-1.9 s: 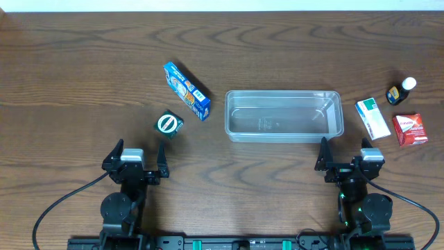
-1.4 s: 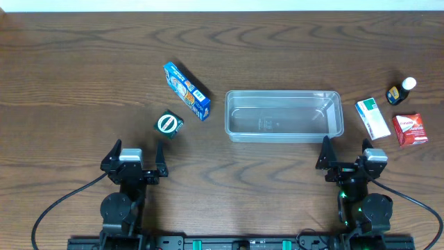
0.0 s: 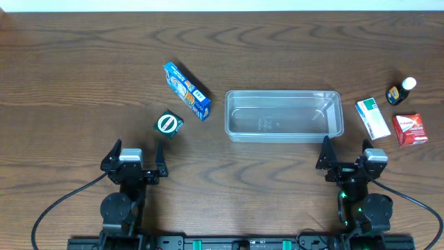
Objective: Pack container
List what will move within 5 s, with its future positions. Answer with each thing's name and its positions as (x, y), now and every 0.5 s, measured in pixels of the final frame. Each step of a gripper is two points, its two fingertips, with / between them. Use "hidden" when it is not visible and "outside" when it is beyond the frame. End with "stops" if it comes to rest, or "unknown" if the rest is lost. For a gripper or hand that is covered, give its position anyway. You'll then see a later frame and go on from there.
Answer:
robot's left gripper: (121, 140)/(159, 141) (121, 140)/(159, 141) (129, 140)/(165, 142) (120, 111)/(160, 110) (134, 56)/(171, 50) (163, 75)/(195, 60) (167, 88)/(190, 75) (171, 88)/(187, 78) (175, 87)/(185, 81) (176, 87)/(184, 82) (177, 87)/(183, 84)

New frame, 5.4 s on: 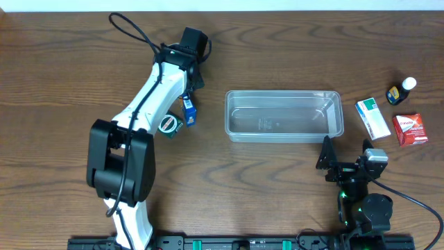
blue Kool Fever box: (186, 96) hidden (253, 86) hidden hidden hidden hidden (253, 103) stops
clear plastic container: (284, 116) (284, 116) (284, 116) (284, 116) (284, 116) (284, 116) (281, 115) (276, 114) stops
robot's left gripper: (178, 85)/(181, 84) (182, 54)/(186, 54) (252, 85)/(255, 89) (263, 98)/(264, 102) (269, 101)/(270, 105) (271, 104)/(271, 108) (263, 102)/(263, 106) (257, 99)/(257, 103) (256, 102)/(256, 106) (252, 93)/(254, 110) (252, 93)/(253, 99)

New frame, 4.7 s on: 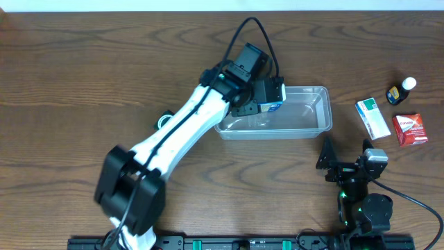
blue Kool Fever box: (253, 105) (251, 105) (252, 106) (253, 104) (253, 106) (252, 113) stops
robot's left gripper: (251, 87)/(253, 106) (255, 96)/(255, 96) (260, 91)/(260, 92) (253, 88)/(253, 89) (246, 96)/(246, 97) (239, 76)/(239, 77) (146, 72)/(147, 72) (133, 102)/(134, 102) (129, 105)/(160, 102) (140, 111)/(171, 117) (158, 121)/(185, 131)

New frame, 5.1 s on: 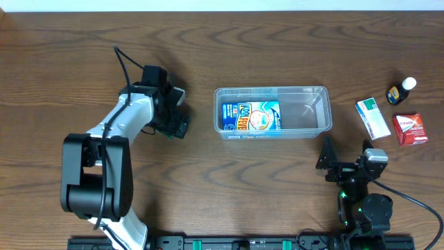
robot's left gripper: (157, 121)/(183, 131) (156, 121)/(174, 127) (155, 119)/(174, 121) (170, 86)/(191, 88) (217, 92)/(238, 94) (232, 106)/(252, 109) (226, 109)/(245, 110) (226, 109)/(244, 110) (224, 109)/(247, 109) (224, 100)/(249, 99) (143, 79)/(179, 69)

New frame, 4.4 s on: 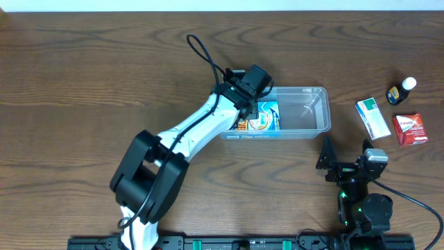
robot's left gripper: (224, 106)/(248, 106) (163, 76)/(200, 69) (89, 89)/(122, 70) (85, 90)/(118, 71) stops
robot's right gripper: (327, 139)/(362, 141) (327, 139)/(362, 141) (327, 139)/(362, 141) (327, 138)/(361, 141) (346, 121)/(387, 128) (365, 100)/(405, 106) (404, 102)/outside (397, 115)/(436, 121) (402, 120)/(439, 127) (399, 123)/(431, 128) (406, 120)/(439, 122)

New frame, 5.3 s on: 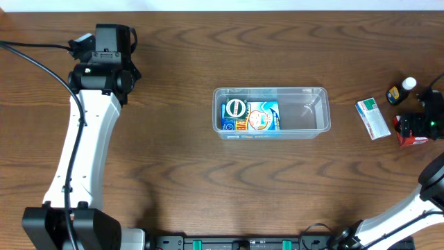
red Panadol box: (410, 130) (411, 128) (426, 106) (336, 82) (294, 106) (297, 111) (299, 115) (297, 116) stops
robot's right gripper: (397, 126)/(425, 128) (402, 125)/(419, 128) (417, 100)/(437, 107) (320, 81)/(340, 82) (280, 103)/(300, 101) (283, 111)/(304, 110) (287, 110)/(307, 111) (283, 112)/(302, 113) (280, 113)/(302, 113) (281, 114)/(301, 113) (293, 117)/(298, 117)

